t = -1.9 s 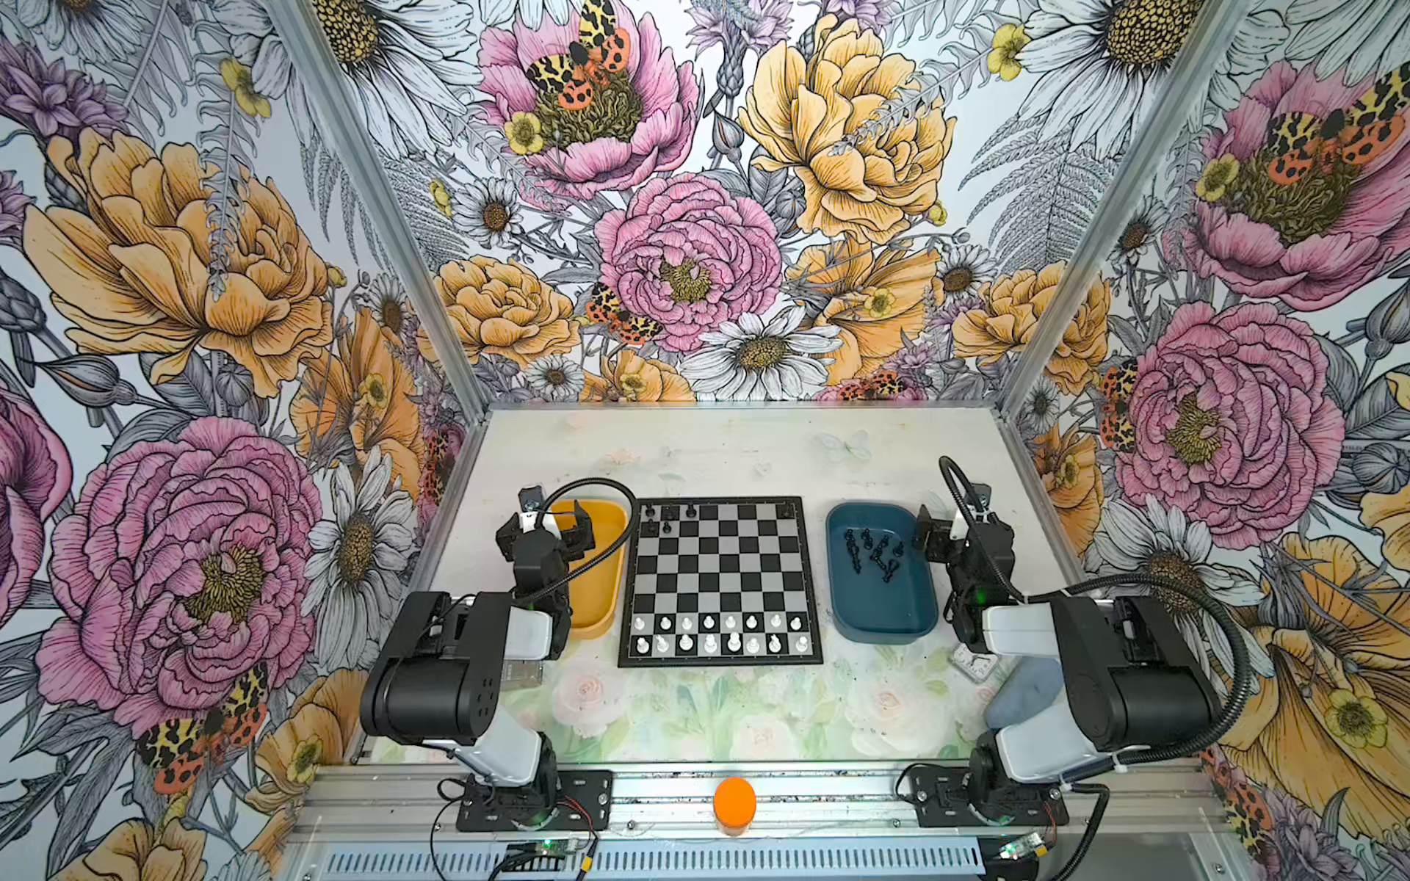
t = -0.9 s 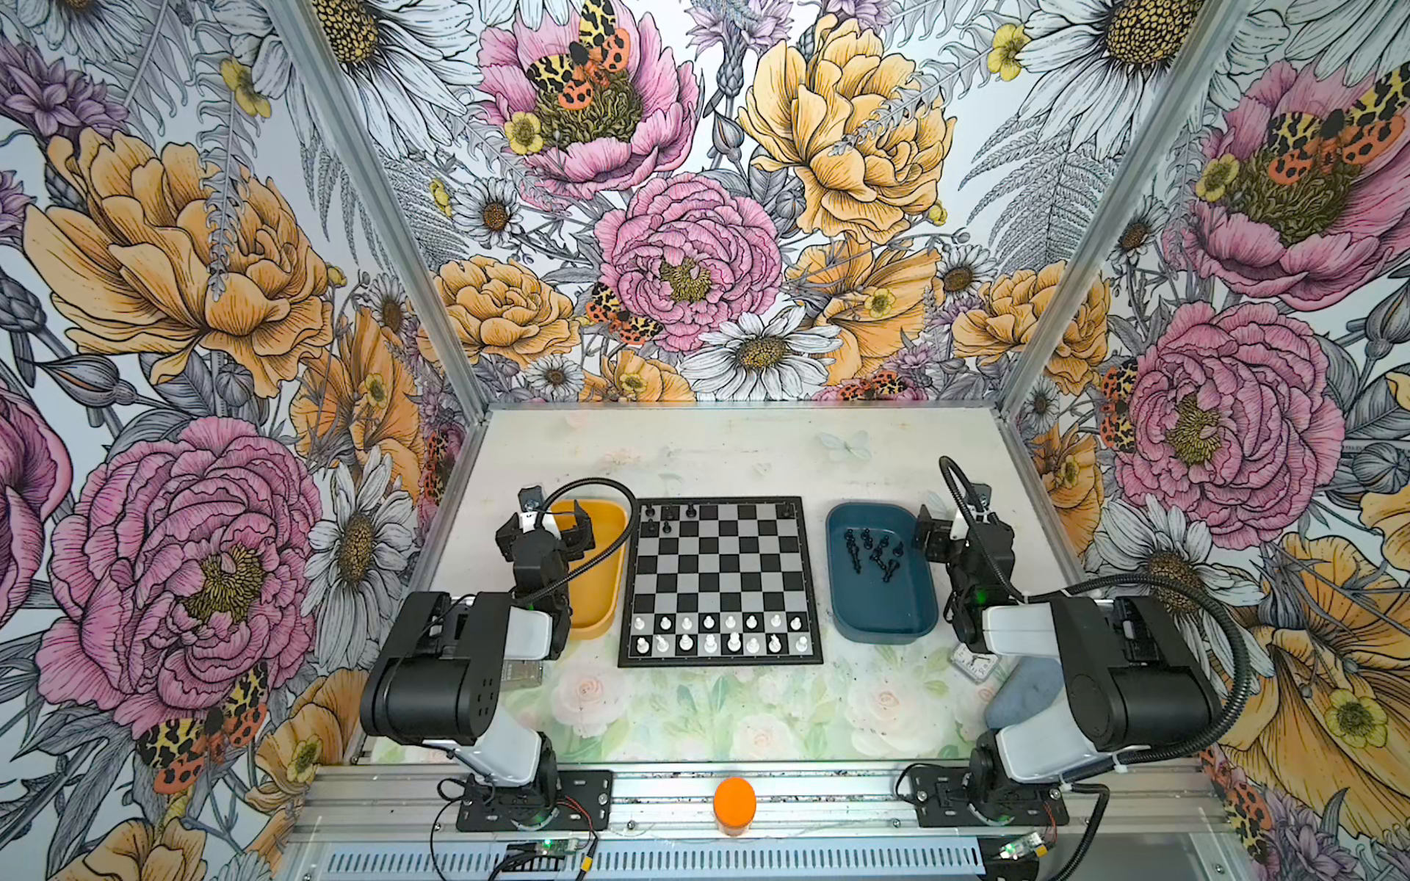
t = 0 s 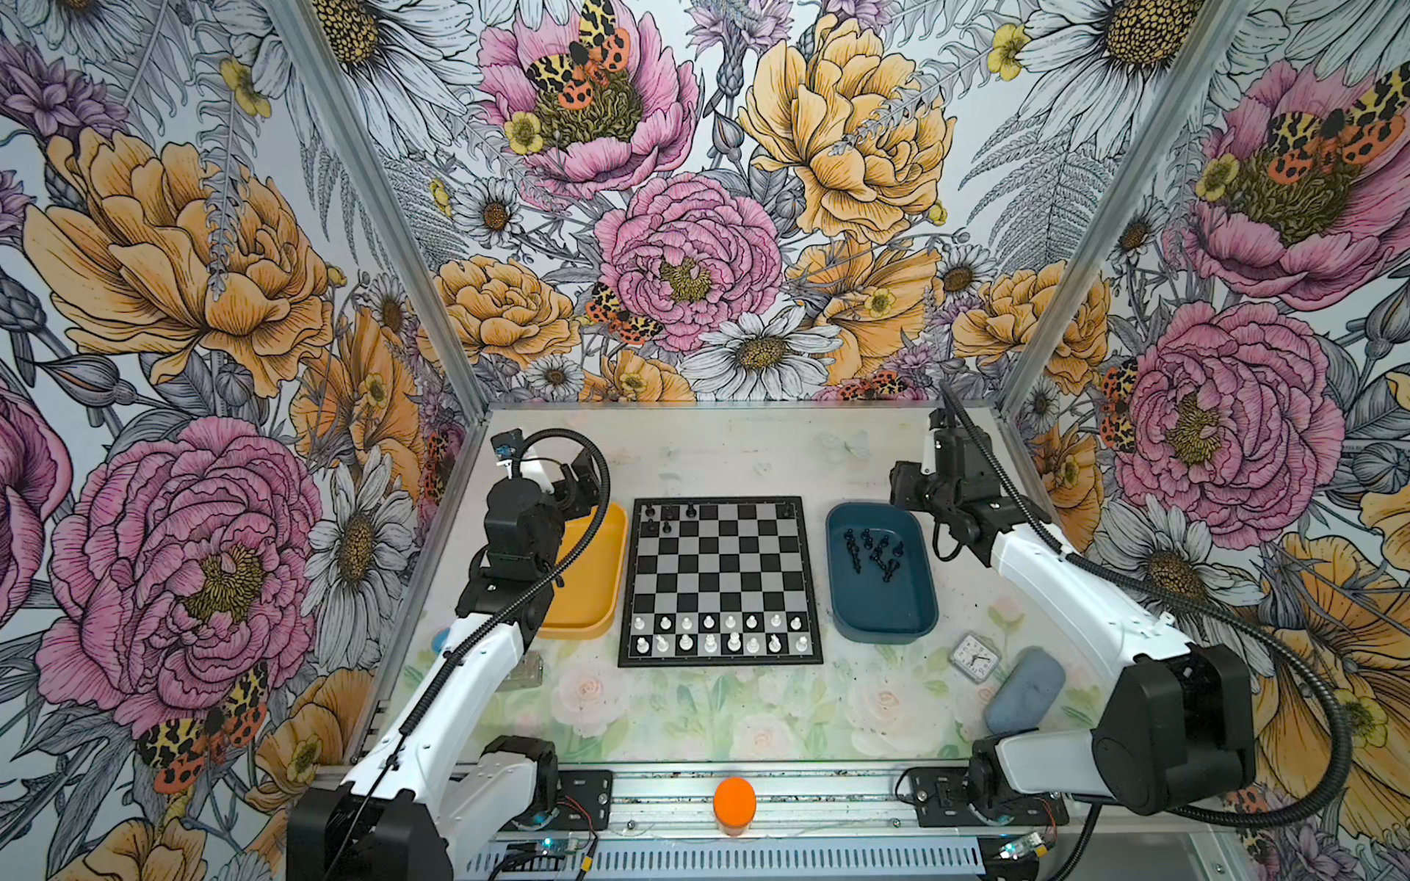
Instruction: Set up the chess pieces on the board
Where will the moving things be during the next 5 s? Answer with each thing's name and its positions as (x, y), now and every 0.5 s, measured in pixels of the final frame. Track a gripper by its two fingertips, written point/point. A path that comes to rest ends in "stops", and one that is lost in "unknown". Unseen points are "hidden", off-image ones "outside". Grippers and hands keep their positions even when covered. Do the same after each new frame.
robot's left gripper: (533, 467)/(588, 453) (556, 475)/(607, 461) (562, 474)/(613, 461) stops
robot's right gripper: (892, 475)/(925, 479) (852, 525)/(869, 525) (848, 527)/(858, 527) stops

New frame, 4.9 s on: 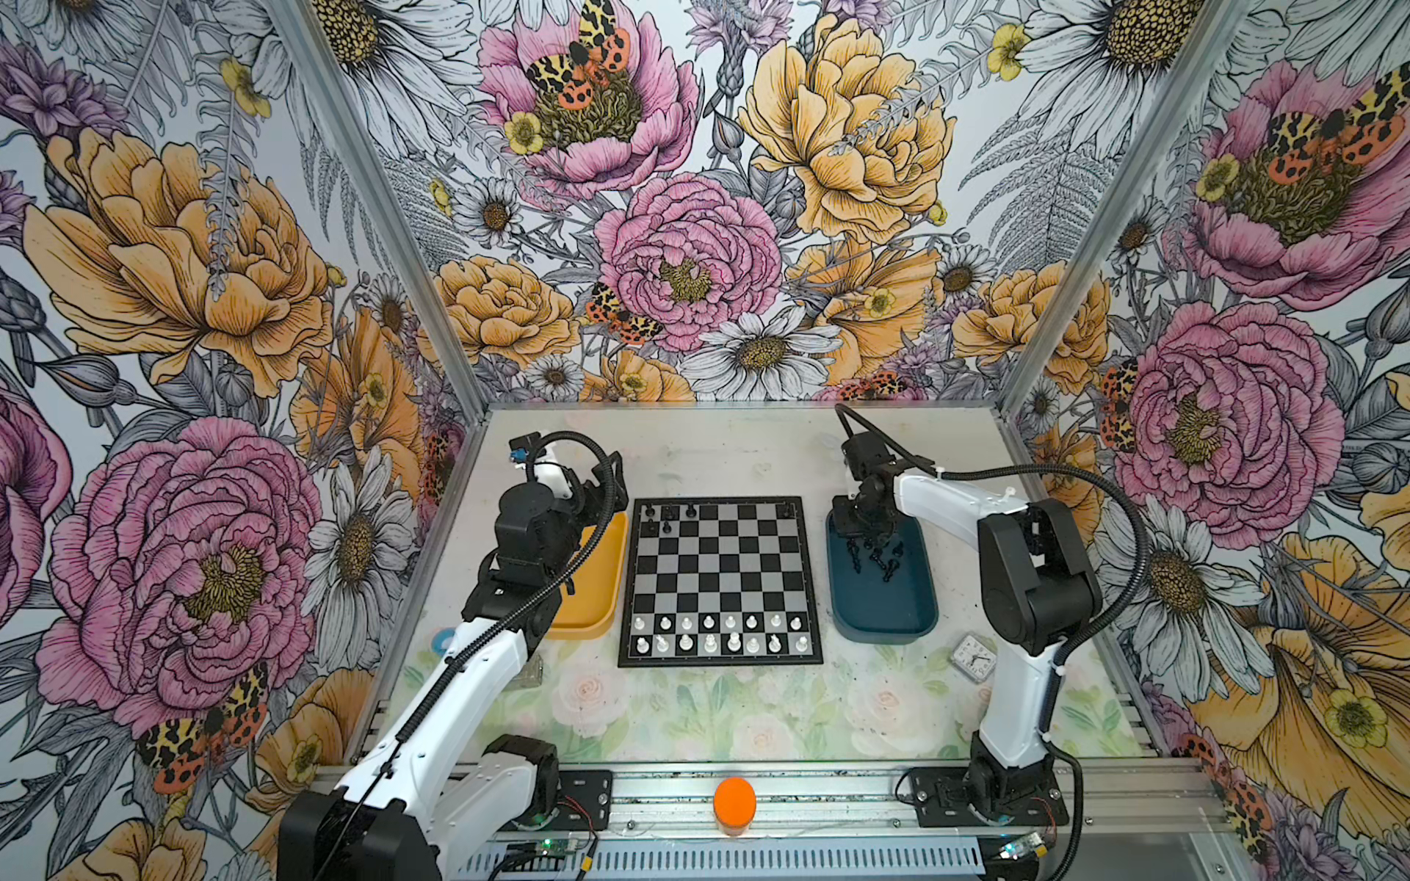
black chess pawn: (848, 535) (846, 526) (827, 506) (752, 508) (693, 520) stops
robot's right gripper: (847, 530)/(851, 529) (846, 527)/(849, 527) (838, 498)/(841, 497) (738, 504)/(741, 503) (699, 512)/(702, 511) (691, 516)/(693, 515) (687, 520)/(690, 519) (688, 522)/(691, 521) (687, 523)/(693, 521) (683, 525)/(695, 520) (692, 520)/(709, 513)

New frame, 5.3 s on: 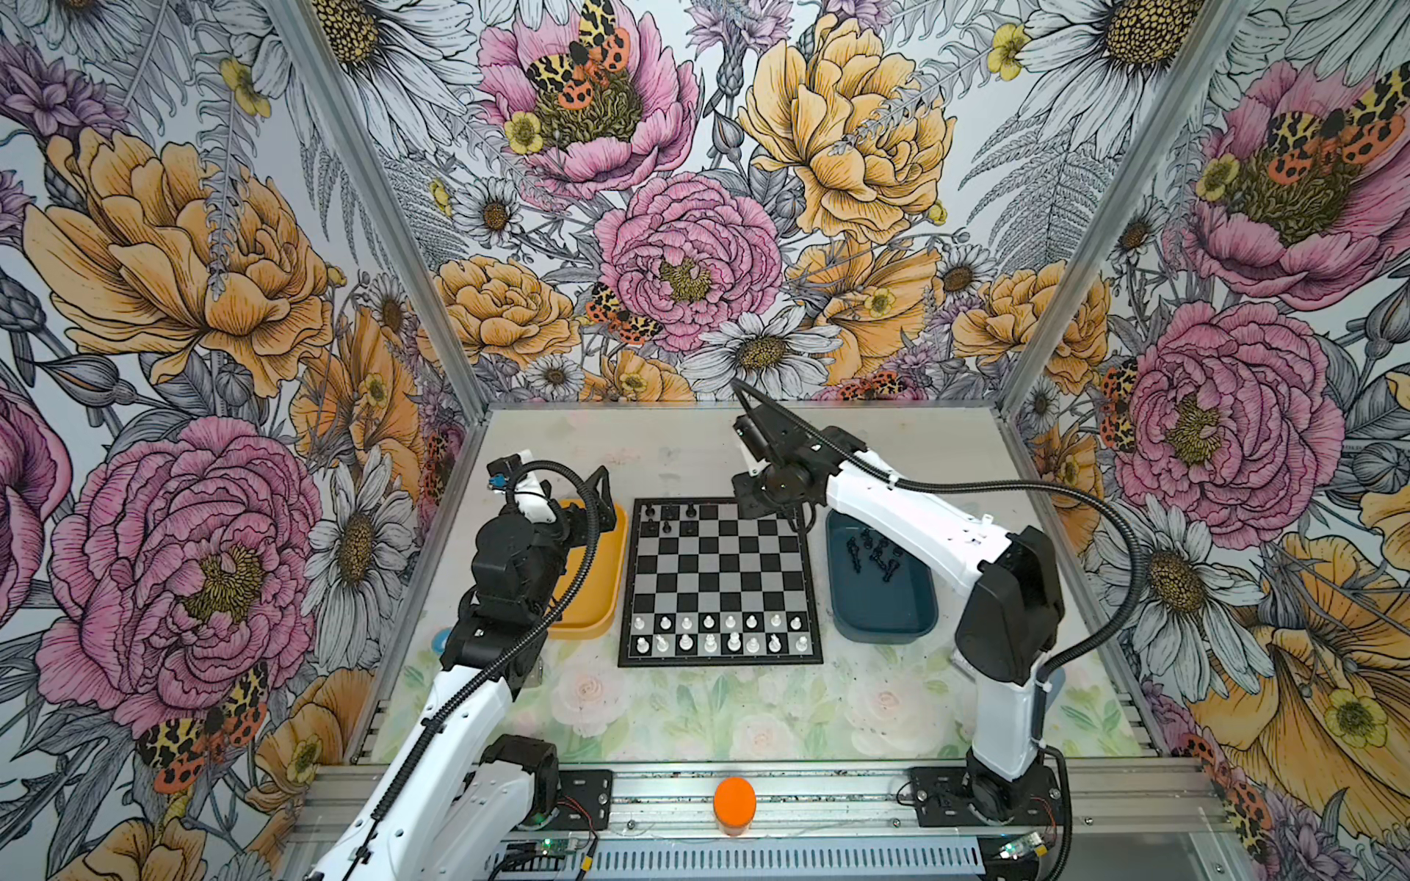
black chess pawn: (855, 559) (855, 559) (855, 559) (855, 559) (855, 559) (857, 559) (861, 558) (862, 552) (857, 539) (826, 509) (753, 496)
robot's left gripper: (550, 483)/(604, 471) (564, 488)/(616, 476) (579, 482)/(631, 472) (580, 483)/(632, 473) (581, 483)/(632, 473) (581, 483)/(632, 473) (581, 483)/(632, 473) (581, 483)/(632, 473) (581, 483)/(632, 473) (577, 481)/(630, 471) (561, 484)/(617, 474)
robot's right gripper: (745, 501)/(764, 496) (839, 532)/(854, 532) (847, 531)/(860, 531) (847, 538)/(859, 538) (850, 540)/(859, 541) (851, 544)/(859, 545) (848, 539)/(857, 539) (850, 540)/(854, 540) (850, 538)/(853, 538) (824, 500)/(828, 499) (749, 497)/(753, 496)

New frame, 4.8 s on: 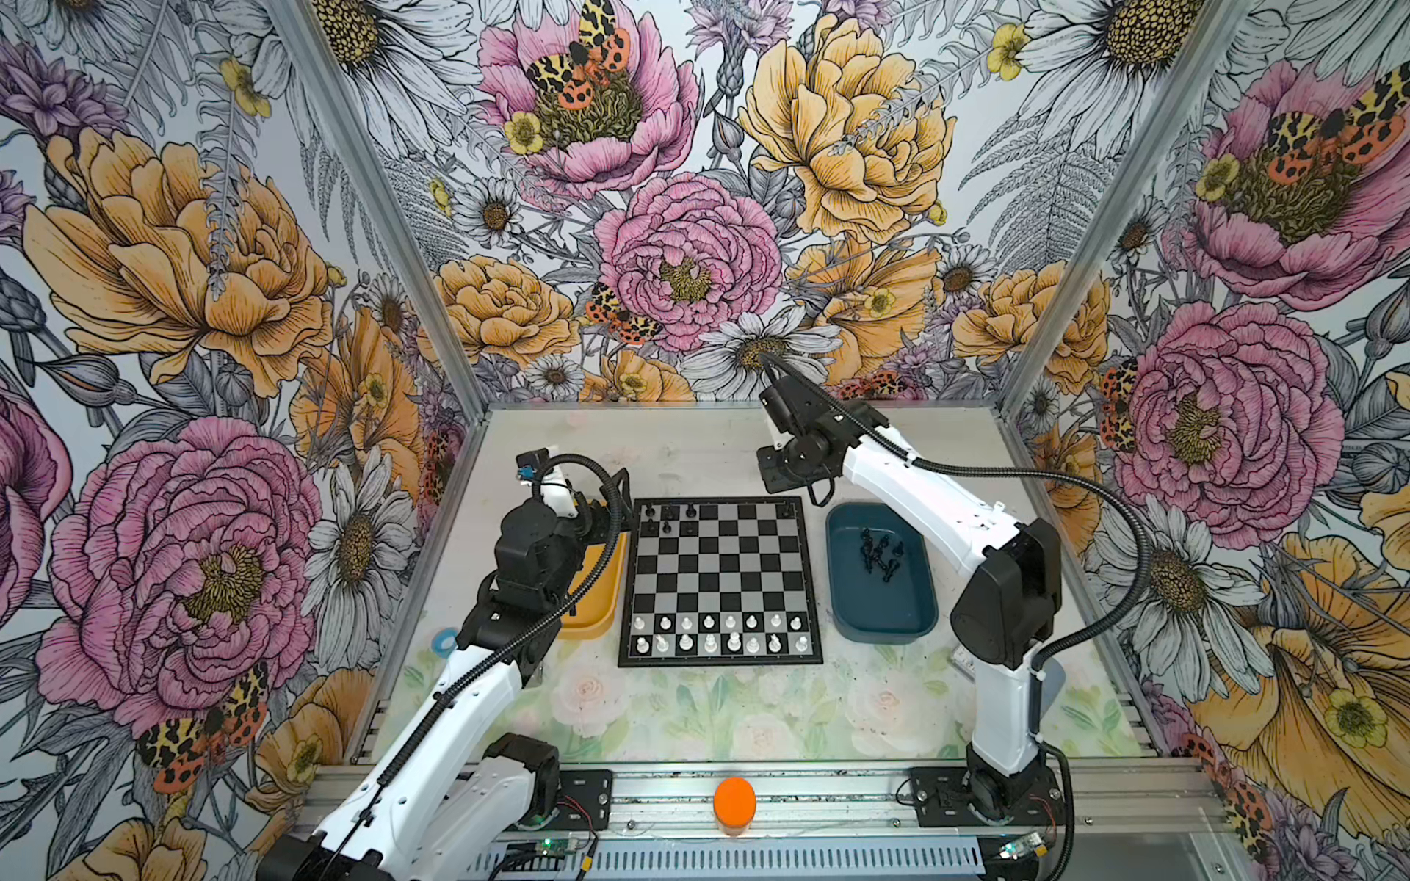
black chess pawn: (778, 487) (716, 511) (705, 524) stops
robot's right gripper: (775, 476)/(779, 476) (725, 510)/(728, 509) (710, 526)/(713, 525) (708, 525)/(711, 524) (710, 526)/(713, 525) (704, 528)/(719, 523) (709, 516)/(728, 509) (833, 489)/(850, 487) (863, 531)/(874, 531) stops

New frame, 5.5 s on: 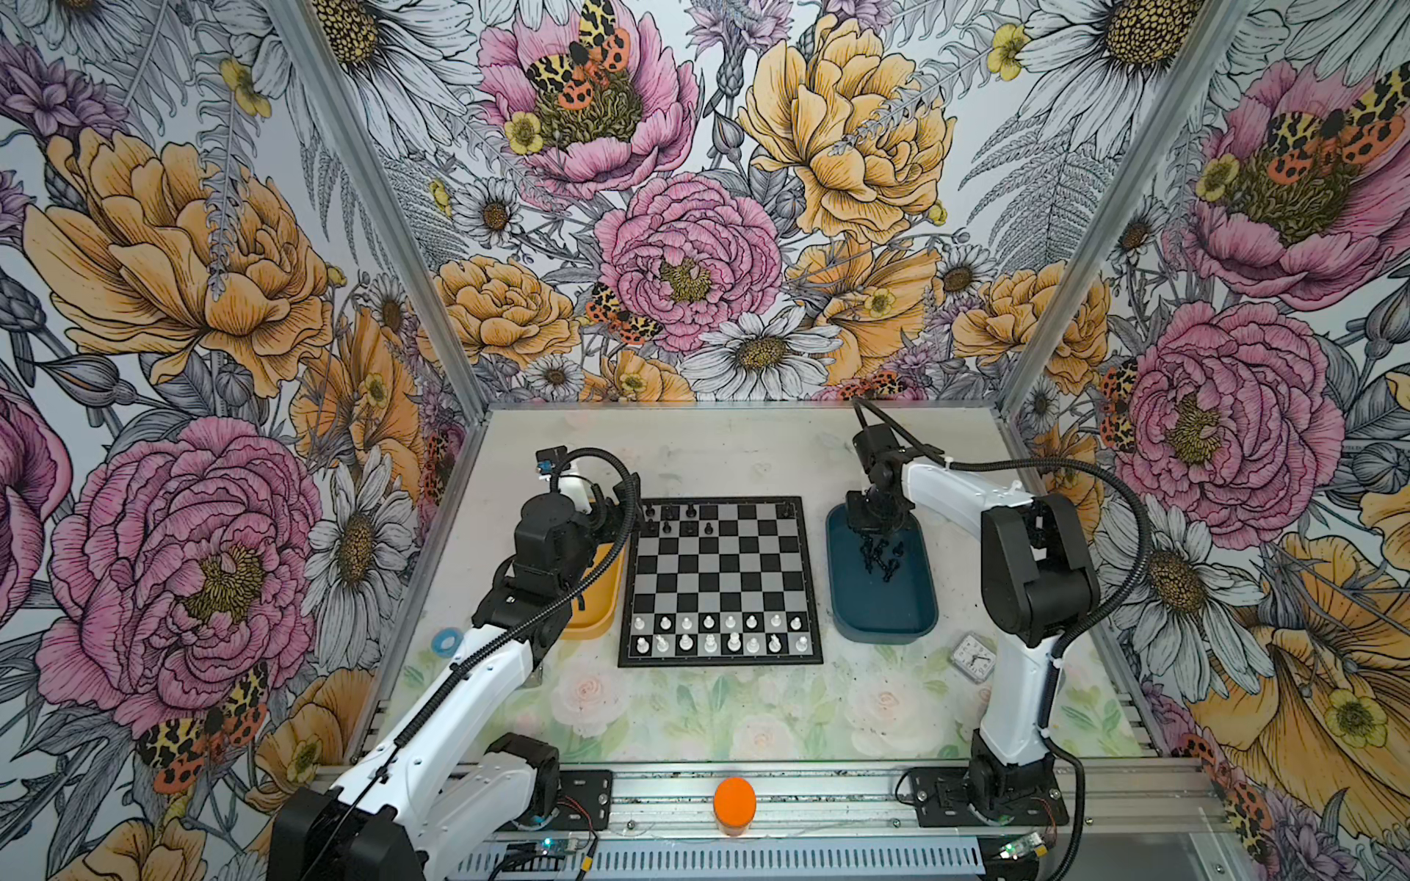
black chess pawn: (866, 537) (864, 534) (846, 522) (819, 505) (761, 508) (732, 521) stops
robot's right gripper: (862, 529)/(871, 529) (863, 532)/(870, 532) (866, 530)/(869, 530) (843, 500)/(846, 500) (761, 496)/(764, 496) (735, 526)/(738, 525) (727, 523)/(730, 522) (731, 524)/(734, 523) (727, 524)/(737, 520) (725, 520)/(741, 514) (802, 471)/(821, 467)

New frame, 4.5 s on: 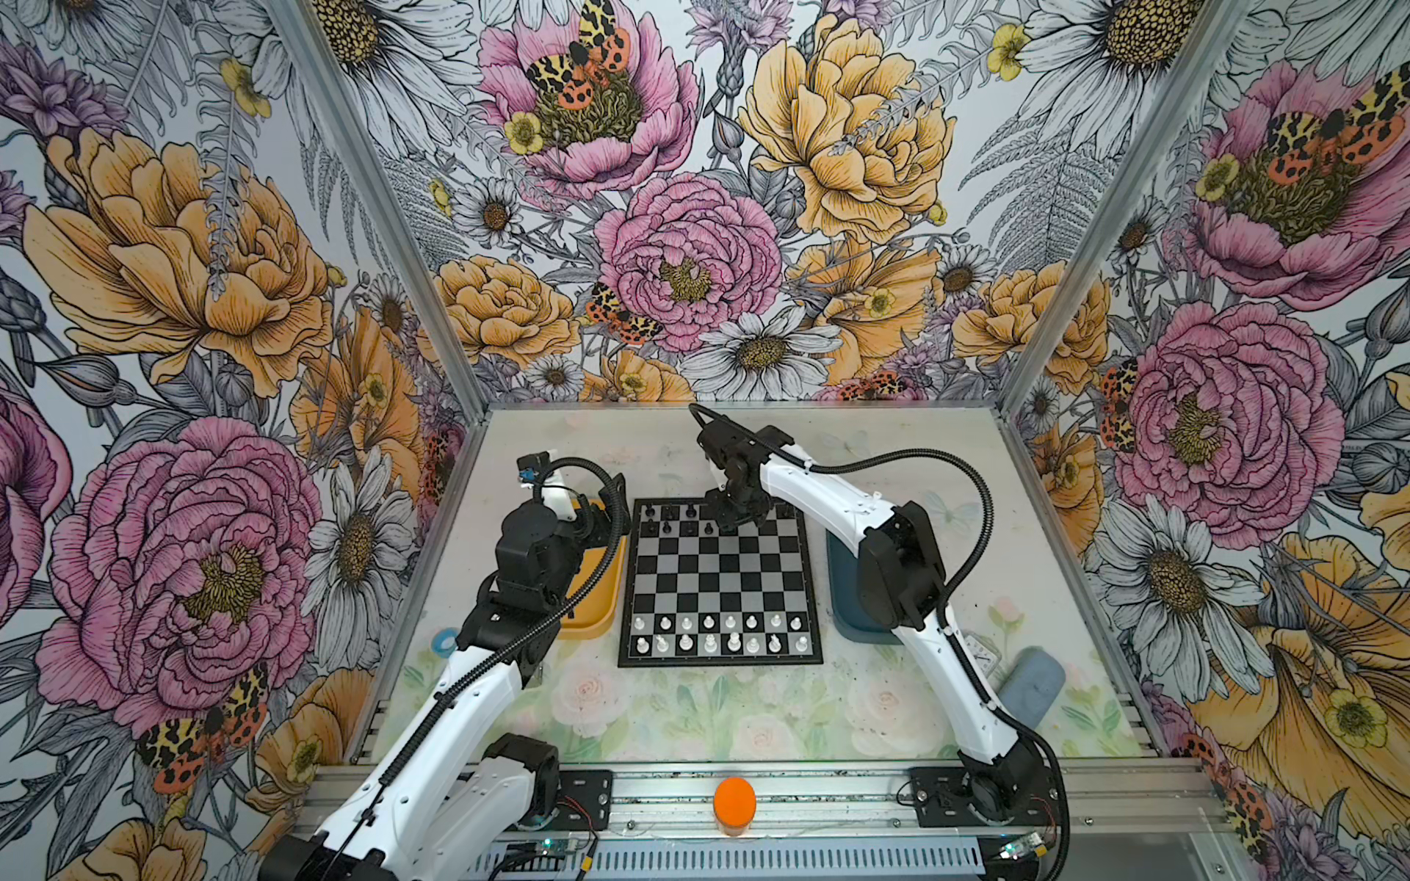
black chess pawn: hidden (875, 544) (875, 544) (875, 544) (875, 544) (875, 544) (870, 542) (868, 531) (819, 503) (760, 515) (751, 521)
robot's right gripper: (725, 522)/(741, 517) (792, 469)/(811, 465) (868, 527)/(882, 526) (863, 531)/(873, 531) (867, 537)/(878, 537) (868, 538)/(876, 538) (870, 540)/(871, 540) (871, 535)/(872, 535) (817, 488)/(819, 487) (762, 518)/(764, 517) (750, 522)/(752, 521)

